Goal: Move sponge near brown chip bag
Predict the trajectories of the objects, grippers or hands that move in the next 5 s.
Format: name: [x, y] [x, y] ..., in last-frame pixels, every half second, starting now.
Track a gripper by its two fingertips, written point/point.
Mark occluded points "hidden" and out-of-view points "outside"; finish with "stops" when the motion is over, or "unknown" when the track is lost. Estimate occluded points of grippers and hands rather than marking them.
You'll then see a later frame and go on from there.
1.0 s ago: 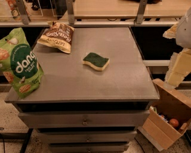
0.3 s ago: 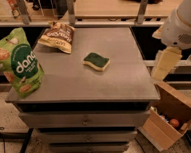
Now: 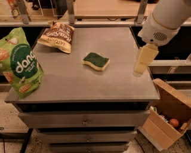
green and yellow sponge: [96, 62] [96, 62] [96, 62] [96, 62] [95, 63] [95, 64] [94, 61] [89, 50] [84, 40] [83, 37] [82, 38]
robot gripper with yellow fingers: [136, 75]/[136, 65] [116, 73]/[116, 62] [98, 73]/[101, 60] [93, 74]/[97, 60] [92, 72]/[96, 61] [92, 71]/[96, 61] [92, 68]/[95, 59] [87, 57]/[91, 48] [82, 47]/[86, 38] [81, 44]/[85, 36] [81, 45]/[84, 36]

